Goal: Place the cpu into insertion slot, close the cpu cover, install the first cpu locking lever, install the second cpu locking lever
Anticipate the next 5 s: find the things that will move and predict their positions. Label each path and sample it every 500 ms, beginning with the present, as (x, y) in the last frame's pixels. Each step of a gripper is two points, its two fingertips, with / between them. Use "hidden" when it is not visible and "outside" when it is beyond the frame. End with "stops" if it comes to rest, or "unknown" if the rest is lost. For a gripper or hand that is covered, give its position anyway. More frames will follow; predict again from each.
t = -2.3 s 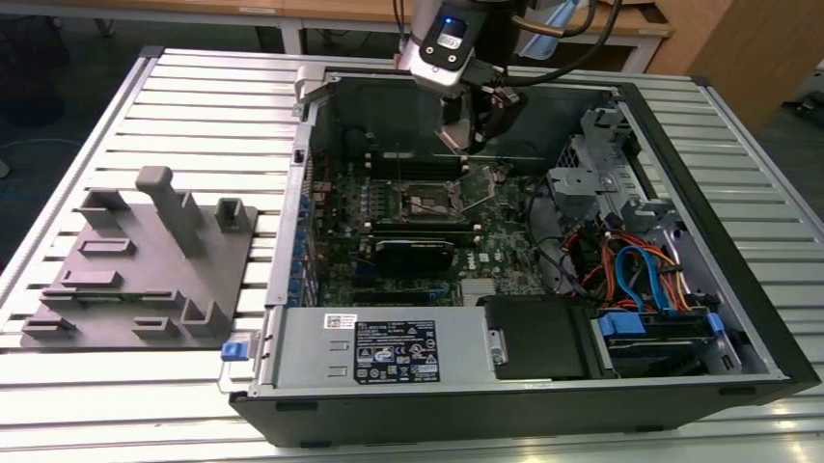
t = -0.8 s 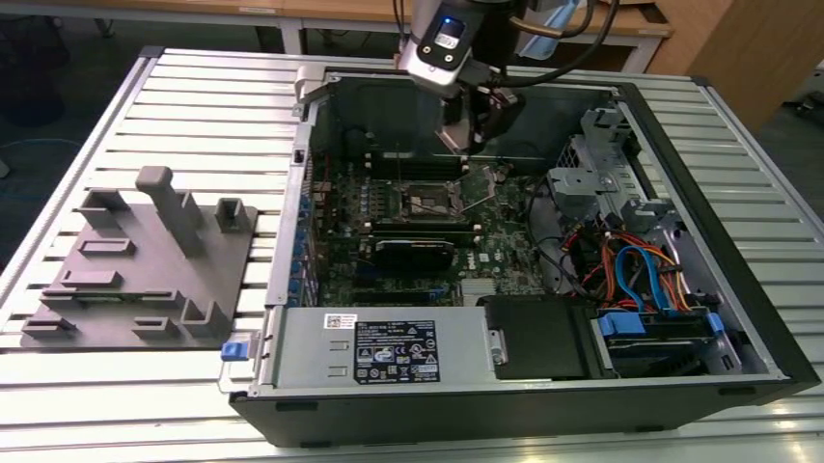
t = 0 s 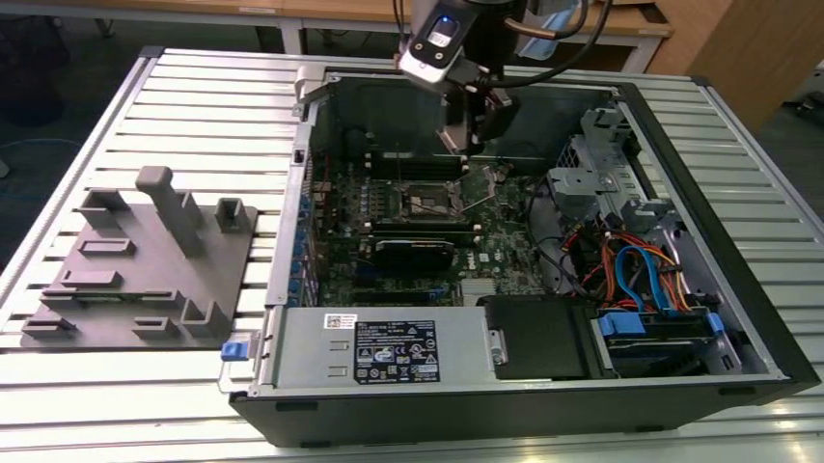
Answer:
silver square CPU: (458, 138) (457, 138) (456, 139) (455, 141) (455, 145) (455, 149) (454, 153) (453, 155) stops
gripper: (469, 162)/(453, 137) (469, 162)/(454, 137) (466, 163)/(453, 138) (462, 165)/(450, 140) (460, 170)/(451, 144) (458, 174)/(451, 149) (456, 178)/(451, 153) stops

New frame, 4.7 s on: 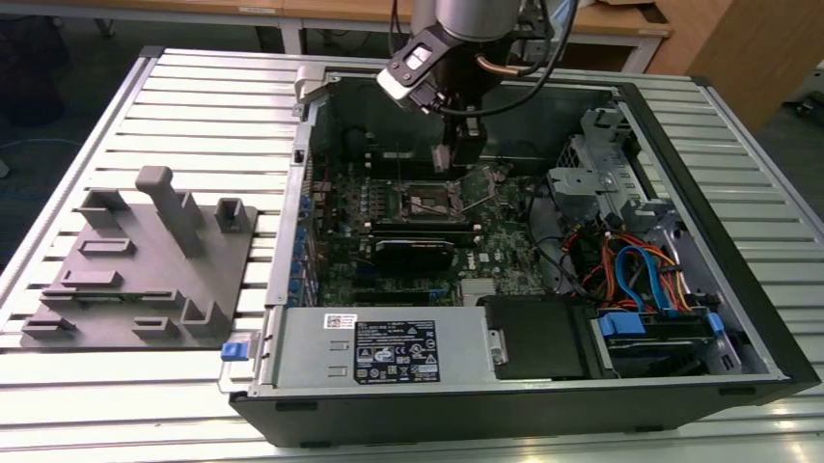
silver square CPU: (451, 157) (449, 161) (446, 166) (444, 169) (443, 170) (443, 171) (442, 172) (442, 174) (441, 179) (440, 183) (439, 186)
gripper: (454, 182)/(449, 156) (452, 185)/(447, 160) (448, 189)/(444, 164) (446, 194)/(441, 169) (445, 196)/(440, 171) (444, 196)/(440, 171) (444, 197)/(440, 172) (444, 198)/(439, 173) (443, 201)/(439, 176) (442, 205)/(438, 180) (441, 208)/(437, 184)

